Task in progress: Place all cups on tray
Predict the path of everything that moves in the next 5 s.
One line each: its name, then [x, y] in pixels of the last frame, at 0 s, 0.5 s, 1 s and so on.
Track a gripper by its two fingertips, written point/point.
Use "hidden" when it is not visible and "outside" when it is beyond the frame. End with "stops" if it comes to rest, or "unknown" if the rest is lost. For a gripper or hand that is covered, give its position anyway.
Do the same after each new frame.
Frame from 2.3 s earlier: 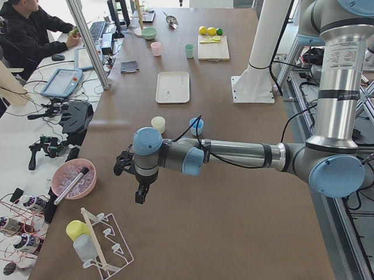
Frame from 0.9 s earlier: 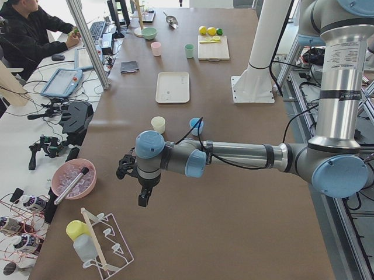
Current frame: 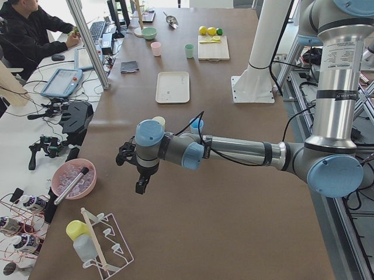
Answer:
blue cup: [196, 127] [196, 127] [196, 127] [196, 127] [196, 127] [196, 127] [196, 127] [196, 127] [195, 122] [191, 110] [186, 101]
robot's left gripper: [142, 192]/[151, 173] [140, 166]/[149, 150] [144, 146]/[150, 130] [167, 135]/[169, 119] [186, 131]/[187, 117] [194, 132]/[196, 118] [196, 133]/[197, 122] [196, 134]/[197, 125] [196, 130]/[196, 130] [193, 118]/[193, 117] [184, 93]/[184, 92]
robot's right gripper: [180, 9]/[180, 4] [178, 11]/[178, 6] [177, 14]/[177, 10] [176, 18]/[175, 14] [173, 24]/[173, 19] [169, 25]/[170, 21] [169, 25]/[170, 21] [169, 25]/[170, 20] [169, 25]/[170, 20] [169, 25]/[170, 20] [171, 28]/[171, 24]

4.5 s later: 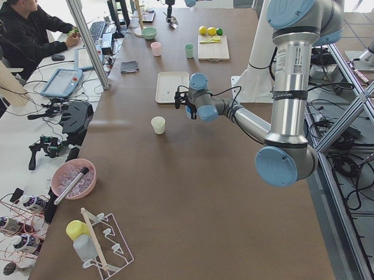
blue cup: [192, 111] [187, 101] [182, 91] [179, 86] [179, 89] stops
green cup: [189, 51] hidden hidden hidden hidden hidden hidden hidden hidden [181, 49] [180, 55]
robot's left gripper: [193, 118]/[193, 118] [184, 94]/[184, 93] [182, 87]/[182, 87] [178, 90]/[178, 90] [180, 92]/[180, 92] [180, 92]/[180, 86] [178, 91]/[177, 82] [178, 92]/[177, 81] [177, 91]/[176, 80] [174, 91]/[174, 80] [158, 102]/[161, 91]
robot's right gripper: [169, 25]/[170, 20] [170, 28]/[171, 24] [175, 37]/[176, 32] [179, 42]/[180, 37] [181, 44]/[182, 39] [184, 46]/[185, 41] [189, 47]/[190, 41] [190, 51]/[190, 45] [189, 51]/[189, 49] [186, 48]/[186, 48] [179, 53]/[179, 52]

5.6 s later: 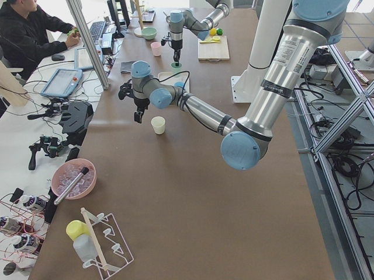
cream cup: [158, 125] [158, 125] [158, 125] [158, 125] [158, 125] [159, 117] [160, 106] [163, 90] [163, 87] [162, 89] [162, 90]
robot's left gripper: [140, 122]/[146, 109] [140, 125]/[146, 113] [144, 127]/[149, 114] [149, 133]/[154, 120] [155, 137]/[159, 125] [161, 129]/[162, 125] [157, 105]/[157, 104] [160, 91]/[160, 91] [166, 90]/[166, 90] [164, 92]/[164, 91] [157, 92]/[158, 85]
robot's right gripper: [177, 67]/[177, 67] [179, 71]/[179, 71] [176, 68]/[178, 65] [170, 57]/[174, 53] [163, 45]/[168, 42] [159, 37]/[163, 32] [156, 28]/[159, 24] [158, 34]/[160, 29] [158, 36]/[160, 31] [158, 37]/[160, 32] [157, 39]/[159, 34]

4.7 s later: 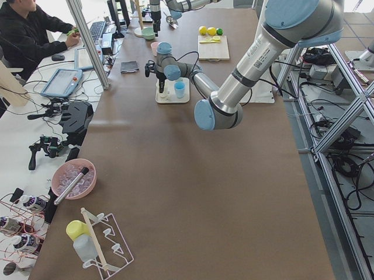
pink cup: [156, 49] [156, 49] [156, 49] [156, 49] [156, 49] [153, 50] [153, 58] [156, 63] [160, 70] [164, 76] [164, 76]
robot's left gripper: [161, 93]/[162, 90] [152, 91]/[153, 81] [143, 93]/[146, 82] [141, 96]/[144, 85] [140, 97]/[143, 86] [140, 98]/[143, 87] [134, 109]/[139, 97] [130, 114]/[136, 102] [130, 118]/[136, 105] [128, 123]/[135, 110] [130, 146]/[137, 131]
robot's right gripper: [157, 38]/[159, 33] [158, 40]/[160, 35] [157, 44]/[159, 38] [159, 49]/[160, 43] [158, 48]/[159, 47] [154, 48]/[155, 48] [157, 60]/[157, 60] [164, 72]/[164, 72] [163, 72]/[165, 70] [159, 56]/[163, 50] [166, 35]/[167, 29]

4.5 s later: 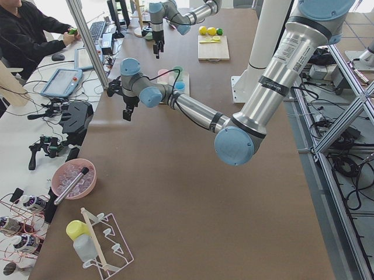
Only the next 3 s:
robot's left gripper: [128, 122]/[135, 109] [130, 145]/[137, 130] [131, 171]/[139, 155] [129, 196]/[136, 175] [145, 198]/[151, 176] [151, 200]/[155, 178] [149, 201]/[153, 179]
robot's right gripper: [159, 57]/[163, 51] [165, 36]/[167, 30] [173, 22]/[172, 17] [180, 14]/[180, 9] [181, 10]/[180, 6] [183, 8]/[183, 3] [184, 8]/[184, 3]

